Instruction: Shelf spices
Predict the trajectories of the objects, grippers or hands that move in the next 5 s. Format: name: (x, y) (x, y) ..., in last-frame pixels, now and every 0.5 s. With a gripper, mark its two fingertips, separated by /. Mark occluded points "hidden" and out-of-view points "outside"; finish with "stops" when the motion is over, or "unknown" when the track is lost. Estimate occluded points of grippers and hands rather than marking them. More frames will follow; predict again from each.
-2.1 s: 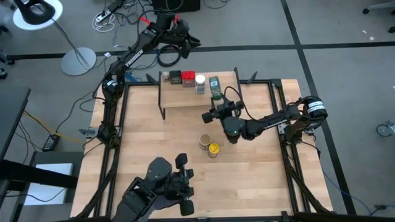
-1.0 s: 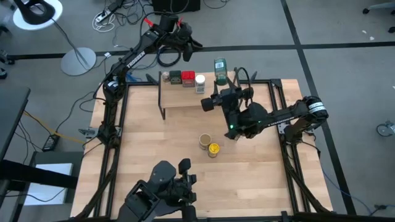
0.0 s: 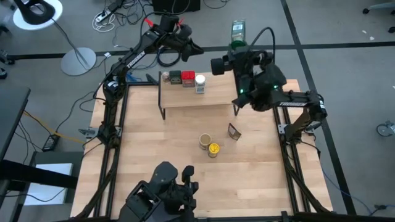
green-capped spice jar: (238, 35) (236, 33) (234, 32) (215, 41) (199, 54) (213, 68) (225, 75) (222, 82) (226, 84) (231, 83) (234, 84)
robot's right gripper: (231, 44)/(243, 42) (242, 30)/(255, 27) (233, 38)/(245, 33) (218, 47)/(229, 40) (201, 71)/(206, 59) (218, 76)/(222, 66) (228, 79)/(233, 71) (223, 84)/(229, 80) (223, 78)/(231, 77) (229, 79)/(237, 79) (231, 82)/(239, 82)

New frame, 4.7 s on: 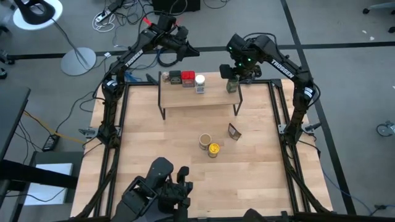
robot's left gripper: (199, 54)/(199, 55) (199, 54)/(199, 55) (199, 54)/(199, 56) (199, 54)/(199, 56) (199, 54)/(199, 56) (201, 47)/(201, 49) (192, 13)/(193, 16) (160, 16)/(161, 21) (133, 39)/(133, 39) (154, 69)/(154, 69) (163, 86)/(163, 86)
robot's right gripper: (230, 81)/(238, 81) (230, 83)/(239, 83) (227, 82)/(238, 82) (224, 80)/(237, 80) (222, 63)/(235, 63) (236, 52)/(248, 48) (243, 66)/(256, 58) (230, 102)/(241, 93) (240, 108)/(247, 104) (247, 97)/(247, 97) (246, 95)/(246, 95)

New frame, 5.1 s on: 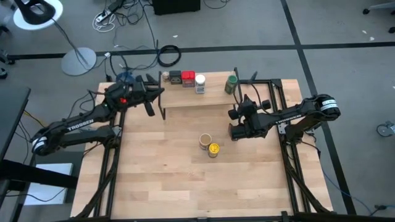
robot's left gripper: (164, 89)/(164, 89) (165, 95)/(165, 95) (165, 95)/(165, 95) (165, 94)/(165, 94) (164, 93)/(164, 93) (168, 93)/(168, 93) (172, 92)/(172, 92) stops
robot's right gripper: (245, 95)/(245, 95) (242, 108)/(242, 108) (262, 112)/(262, 112) (270, 114)/(270, 114) (267, 123)/(267, 123) (267, 124)/(267, 124) (250, 108)/(250, 108) (236, 97)/(236, 97) (245, 99)/(245, 99) (242, 90)/(242, 90) (236, 84)/(236, 84)

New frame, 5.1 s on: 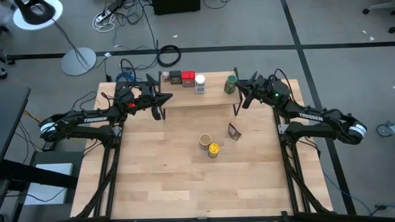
green-capped spice jar: (231, 85) (231, 85) (230, 85) (229, 85) (225, 86) (222, 86) (217, 85) (214, 84) stops
robot's right gripper: (236, 83)/(236, 83) (240, 79)/(240, 79) (238, 81)/(238, 81) (234, 86)/(234, 86) (231, 88)/(231, 88) (228, 83)/(228, 83) (221, 87)/(221, 87) (221, 85)/(221, 85) (223, 83)/(223, 83) (221, 77)/(221, 77) (219, 80)/(219, 80)

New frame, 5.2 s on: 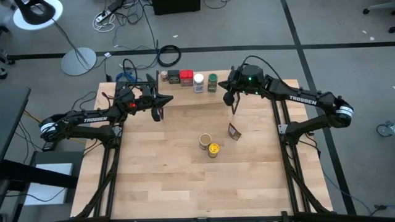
robot's left gripper: (173, 97)/(173, 97) (173, 97)/(173, 97) (173, 97)/(173, 97) (173, 97)/(173, 97) (173, 97)/(173, 97) (173, 97)/(173, 97) (174, 97)/(174, 97) (178, 87)/(178, 87) (177, 80)/(177, 80) stops
robot's right gripper: (218, 84)/(218, 84) (218, 90)/(218, 90) (213, 91)/(213, 91) (210, 90)/(210, 90) (212, 87)/(212, 87) (213, 83)/(213, 83) (210, 85)/(210, 85) (205, 90)/(205, 90) (203, 90)/(203, 90) (196, 90)/(196, 90) (198, 91)/(198, 91)

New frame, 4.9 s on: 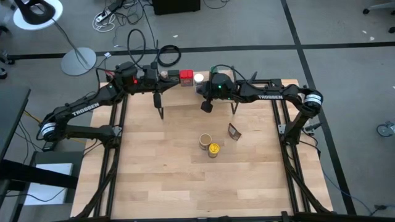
robot's right gripper: (198, 92)/(198, 92) (200, 88)/(200, 88) (197, 87)/(197, 87) (197, 98)/(197, 98) (213, 84)/(213, 84) (223, 75)/(223, 75) (225, 65)/(225, 65) (219, 64)/(219, 64) (216, 67)/(216, 67) stops

